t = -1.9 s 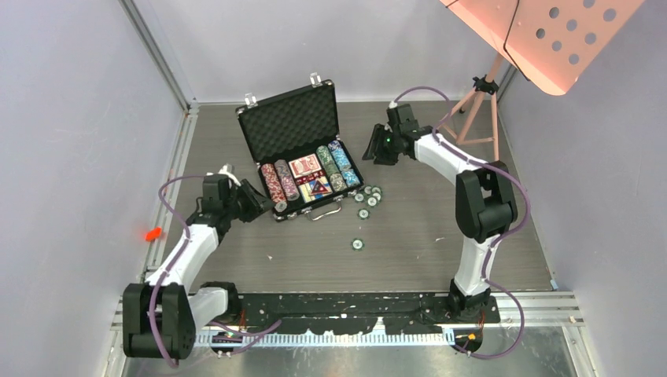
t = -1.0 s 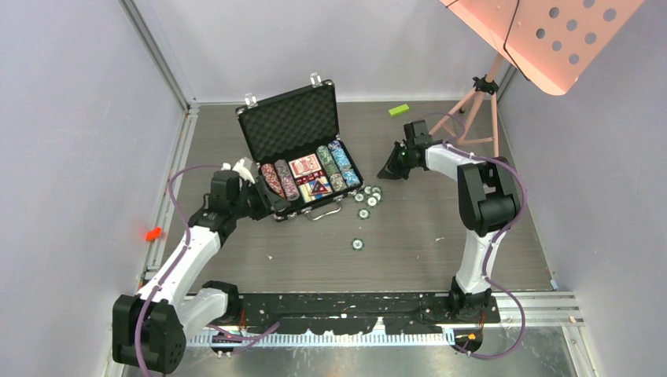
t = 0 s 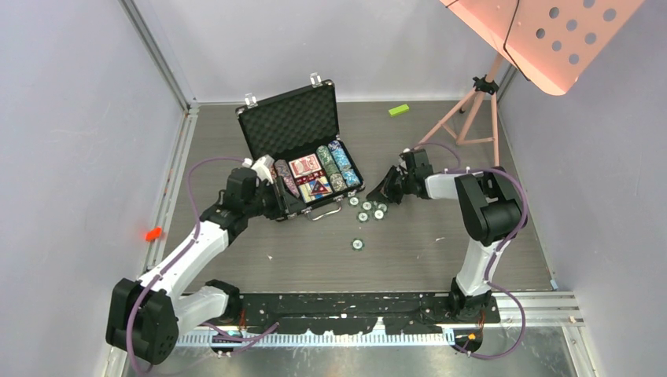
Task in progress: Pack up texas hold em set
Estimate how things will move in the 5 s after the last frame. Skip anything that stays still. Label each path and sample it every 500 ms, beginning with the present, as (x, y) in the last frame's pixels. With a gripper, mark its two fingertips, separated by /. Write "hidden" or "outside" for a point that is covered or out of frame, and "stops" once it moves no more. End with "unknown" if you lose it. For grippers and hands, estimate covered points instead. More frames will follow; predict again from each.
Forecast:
robot's left gripper: (298, 208)/(305, 205) (306, 210)/(314, 209) (313, 211)/(322, 212) stops
robot's right gripper: (368, 198)/(368, 198) (378, 205)/(381, 207) (383, 206)/(410, 213) (378, 208)/(406, 216) (377, 204)/(401, 214) (378, 205)/(397, 213) (382, 207)/(395, 213) (381, 208)/(395, 214) (383, 208)/(395, 212) (387, 200)/(398, 205) (385, 202)/(397, 207)

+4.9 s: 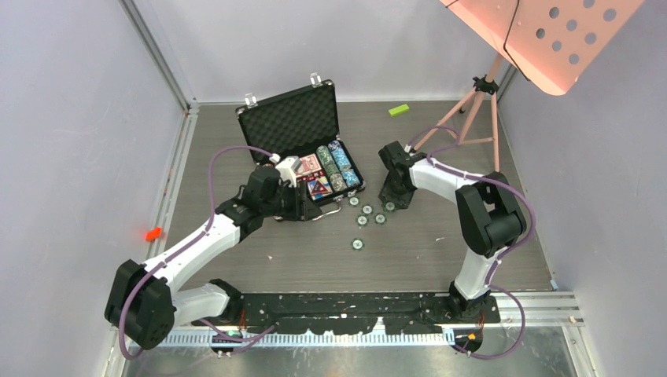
green poker chip: (390, 206) (389, 206) (389, 206) (388, 206) (386, 205) (383, 202) (381, 199) (377, 195) (367, 188) (361, 183) (360, 184)
robot's left gripper: (311, 211)/(321, 212) (311, 211)/(320, 213) (310, 209)/(320, 210) (308, 209)/(318, 210) (306, 207)/(316, 208) (307, 207)/(317, 208) (311, 206)/(321, 208) (323, 202)/(339, 203) (344, 196)/(360, 199) (352, 191)/(364, 192) (359, 187)/(364, 187)
robot's right gripper: (385, 202)/(397, 207) (379, 201)/(399, 209) (380, 203)/(398, 209) (380, 203)/(396, 208) (381, 203)/(393, 207) (381, 202)/(393, 205) (379, 199)/(391, 203) (372, 193)/(385, 198) (361, 183)/(372, 190) (356, 180)/(367, 187) (356, 182)/(366, 190)

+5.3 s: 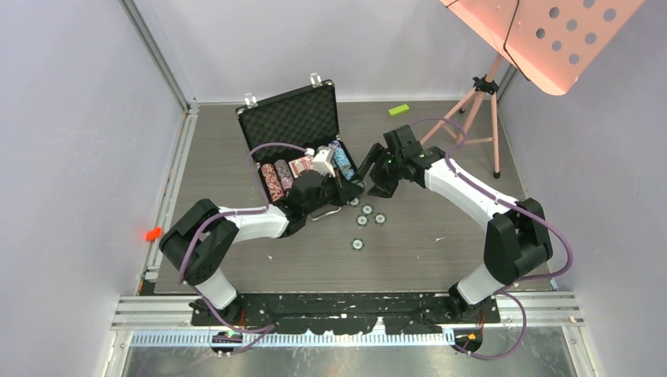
robot's left gripper: (360, 187)/(361, 187) (339, 173)/(340, 173) (326, 165)/(327, 165) (329, 163)/(329, 164) (328, 162)/(329, 163) (327, 162)/(328, 164) (321, 159)/(327, 165) (305, 146)/(331, 160) (286, 188)/(315, 190) (280, 190)/(309, 191) (276, 191)/(305, 191)
robot's right gripper: (351, 180)/(368, 193) (372, 168)/(392, 184) (374, 170)/(395, 183) (373, 173)/(394, 185) (371, 172)/(392, 184) (371, 172)/(392, 184) (371, 172)/(391, 184) (376, 193)/(404, 202) (378, 212)/(399, 217) (373, 215)/(393, 219) (373, 217)/(392, 221)

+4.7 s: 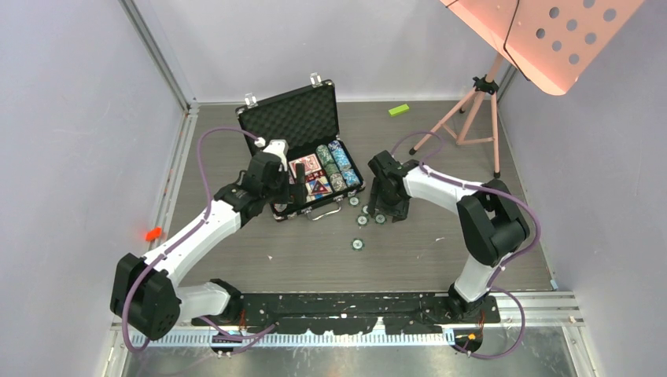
green poker chip: (379, 219) (379, 219) (379, 215) (379, 209) (371, 206) hidden (322, 262) (325, 281) (327, 298) stops
robot's left gripper: (277, 190)/(307, 191) (276, 191)/(305, 191) (276, 191)/(305, 192) (287, 195)/(315, 195) (321, 197)/(343, 194) (340, 200)/(355, 192) (345, 202)/(355, 195) (339, 206)/(349, 201) (309, 230)/(335, 237) (323, 235)/(351, 246) (347, 235)/(373, 248)
robot's right gripper: (373, 216)/(393, 220) (374, 217)/(392, 221) (374, 217)/(388, 219) (376, 213)/(388, 215) (365, 205)/(377, 208) (353, 203)/(363, 204) (351, 203)/(357, 203) (356, 204)/(364, 204) (358, 223)/(382, 221) (383, 208)/(410, 212) (415, 199)/(442, 211)

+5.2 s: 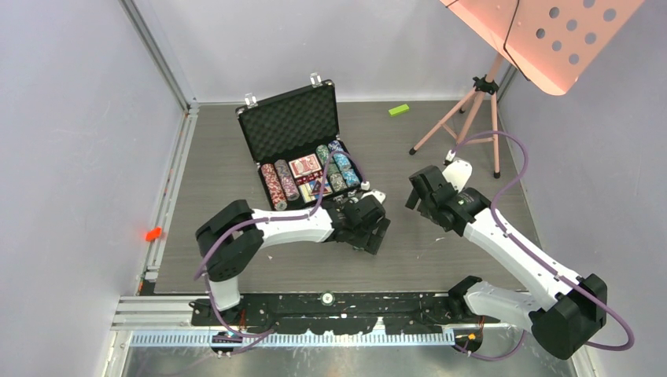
robot's left gripper: (352, 236)/(376, 247) (352, 240)/(372, 250) (351, 240)/(368, 249) (355, 242)/(366, 247) (345, 237)/(354, 242) (333, 234)/(356, 247) (335, 235)/(354, 246) (339, 237)/(349, 242) (339, 235)/(352, 239) (334, 231)/(356, 244) (342, 235)/(352, 241)
robot's right gripper: (416, 201)/(444, 213) (417, 200)/(443, 212) (420, 203)/(444, 215) (420, 205)/(443, 216) (397, 219)/(413, 229) (383, 222)/(397, 232) (385, 221)/(399, 230) (386, 221)/(400, 230) (379, 220)/(391, 229) (381, 217)/(393, 226) (388, 213)/(400, 221)

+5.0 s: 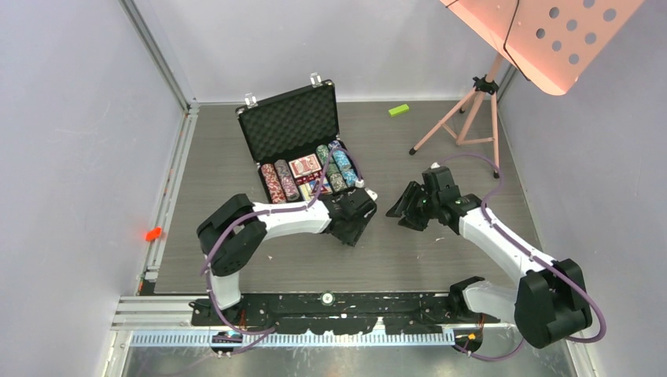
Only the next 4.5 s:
green poker chip: hidden (346, 237) (346, 237) (347, 237) (347, 237) (347, 237) hidden (351, 217) hidden hidden
robot's left gripper: (342, 234)/(352, 240) (343, 235)/(352, 238) (345, 234)/(354, 237) (346, 234)/(354, 237) (345, 233)/(353, 236) (345, 233)/(353, 236) (332, 227)/(351, 235) (318, 210)/(336, 222) (291, 182)/(315, 193) (270, 187)/(297, 191)
robot's right gripper: (388, 214)/(399, 222) (376, 222)/(386, 230) (362, 222)/(371, 232) (351, 227)/(357, 233) (352, 229)/(355, 232) (348, 232)/(351, 236) (352, 231)/(353, 231) (353, 204)/(353, 204) (354, 170)/(354, 170) (338, 165)/(338, 165)

